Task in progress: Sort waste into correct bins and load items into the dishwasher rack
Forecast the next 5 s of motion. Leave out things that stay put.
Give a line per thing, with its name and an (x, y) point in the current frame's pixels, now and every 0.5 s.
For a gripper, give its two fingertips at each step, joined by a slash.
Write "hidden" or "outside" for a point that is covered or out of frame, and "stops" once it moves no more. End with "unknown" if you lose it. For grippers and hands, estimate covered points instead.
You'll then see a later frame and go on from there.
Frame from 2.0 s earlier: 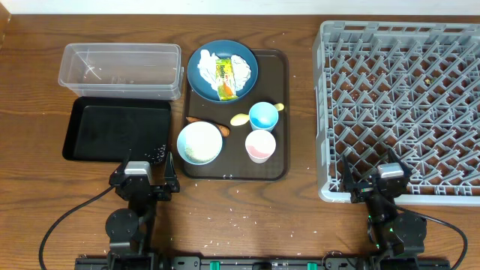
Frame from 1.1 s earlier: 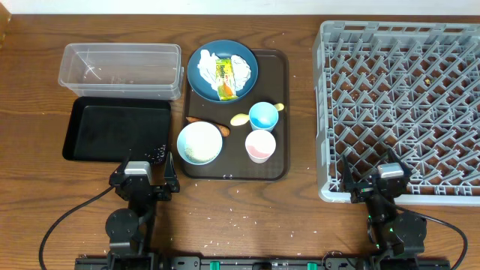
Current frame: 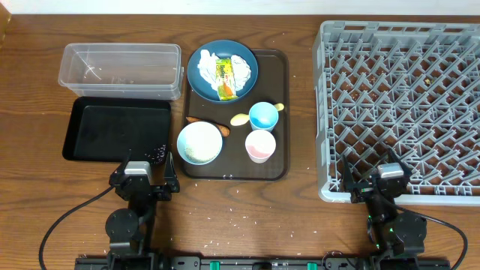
yellow snack wrapper: (225, 79) (225, 79) (225, 79) (225, 79) (225, 79) (227, 79) (223, 78) (163, 71) (147, 75) hidden hidden
crumpled white napkin: (223, 70) (223, 70) (223, 70) (223, 70) (223, 70) (224, 71) (221, 71) hidden (119, 79) stops
robot's left gripper: (133, 155)/(169, 154) (124, 144)/(163, 144) (116, 132)/(158, 132) (166, 57)/(204, 64) (221, 54)/(250, 60) (210, 65)/(238, 65) (221, 66)/(222, 66) (150, 21)/(151, 21) (113, 64)/(135, 53) (126, 75)/(155, 65) (201, 134)/(221, 135)
robot's right gripper: (344, 156)/(386, 150) (354, 147)/(402, 141) (350, 147)/(399, 134) (337, 118)/(378, 101) (325, 126)/(361, 112) (325, 126)/(361, 113) (325, 125)/(361, 112) (325, 125)/(361, 112) (325, 121)/(361, 107) stops

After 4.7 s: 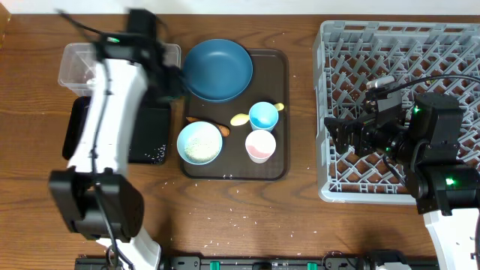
light blue bowl: (199, 143) (199, 143) (198, 143) (198, 143) (198, 142) (197, 140) (197, 138) (196, 139) (195, 141) (194, 141) (171, 131)
white rice: (201, 148) (200, 148) (200, 148) (199, 147) (199, 146) (198, 144) (198, 143) (197, 144) (197, 145) (196, 146) (170, 140)
robot's left gripper: (158, 102)/(185, 97) (210, 144)/(226, 145) (215, 153)/(220, 154) (214, 149)/(221, 151) (218, 146)/(219, 146) (219, 142)/(220, 142) (217, 143)/(218, 143) (216, 140)/(216, 140) (211, 145)/(219, 146) (215, 145)/(216, 145) (209, 128)/(210, 128)

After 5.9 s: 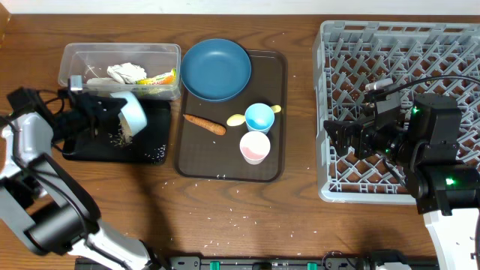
light blue bowl: (130, 113) (123, 108) (118, 107) (119, 110) (180, 125) (201, 149) (208, 150) stops
pink cup: (255, 148) (255, 148) (255, 148) (255, 148) (255, 148) (255, 148) (255, 148) (255, 148) (255, 148) (254, 148) (242, 103)
robot's left gripper: (126, 102)/(126, 101) (110, 99)/(110, 98) (107, 96)/(107, 96) (107, 99)/(106, 98) (182, 116)/(182, 115) (216, 146)/(220, 146) (218, 141)/(236, 143) (232, 141)/(249, 144) (242, 142)/(246, 143) (240, 143)/(241, 143) (223, 105)/(224, 105)
robot's right gripper: (325, 123)/(360, 111) (325, 123)/(360, 111) (325, 123)/(360, 110) (325, 123)/(360, 110) (325, 122)/(360, 109) (324, 123)/(360, 110) (324, 124)/(360, 111) (324, 124)/(360, 111) (324, 126)/(360, 113) (324, 126)/(360, 113) (303, 96)/(327, 74)

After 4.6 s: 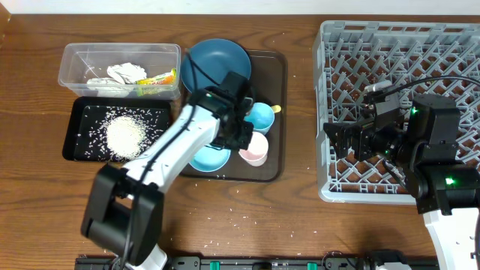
pink cup: (253, 149) (243, 102) (250, 96) (252, 99) (258, 102) (263, 101) (293, 87) (351, 112) (373, 138) (375, 147) (367, 153)
robot's left gripper: (239, 143)/(239, 143) (224, 103)/(224, 103) (230, 101)/(230, 101) (231, 104)/(231, 104) (240, 111)/(240, 111) (239, 110)/(239, 110) (228, 101)/(232, 98) (187, 99)/(199, 97) (176, 106)/(189, 104) (177, 108)/(189, 106) (188, 103)/(205, 101)
robot's right gripper: (324, 125)/(359, 113) (294, 95)/(315, 70) (252, 117)/(257, 81) (251, 120)/(255, 77) (249, 126)/(249, 80) (254, 121)/(252, 92) (291, 86)/(298, 72) (348, 108)/(370, 113) (359, 138)/(385, 142) (361, 144)/(386, 150) (352, 139)/(390, 147)

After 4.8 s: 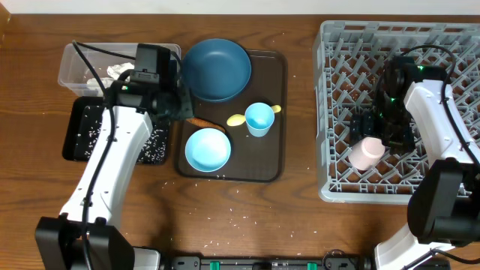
light blue cup: (259, 119) (259, 119) (255, 120) (246, 90) (233, 82) (248, 84) (319, 79) (402, 133) (423, 149) (408, 155) (408, 155)
robot's left gripper: (178, 108)/(192, 105) (234, 104)/(254, 107) (243, 118)/(244, 118) (231, 87)/(232, 86) (227, 84)/(227, 84) (227, 87)/(227, 84) (218, 85)/(225, 80) (184, 93)/(199, 87) (187, 94)/(203, 90) (186, 94)/(202, 90) (184, 97)/(200, 94)
robot's right gripper: (351, 144)/(389, 152) (360, 121)/(401, 129) (357, 118)/(398, 125) (308, 77)/(336, 71) (239, 101)/(244, 65) (233, 104)/(232, 80) (308, 80)/(324, 76) (402, 139)/(429, 150) (411, 142)/(436, 155) (398, 123)/(434, 144) (306, 57)/(340, 59)

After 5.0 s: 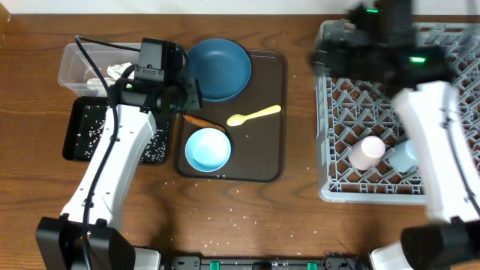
dark blue plate: (216, 70) (218, 70) (220, 71) (224, 76) (270, 63) (377, 22) hidden (457, 35) (450, 40) (438, 45) (431, 46)
robot's left gripper: (184, 97)/(200, 94) (121, 100)/(142, 91) (119, 104)/(139, 95) (119, 105)/(140, 95) (118, 106)/(142, 94) (117, 104)/(141, 92) (125, 103)/(148, 92) (121, 96)/(144, 84) (111, 91)/(136, 79) stops
robot's right gripper: (306, 57)/(340, 59) (242, 64)/(266, 67) (251, 74)/(254, 75) (257, 79)/(257, 79) (288, 61)/(288, 61) (458, 21)/(458, 21) outside outside outside outside outside

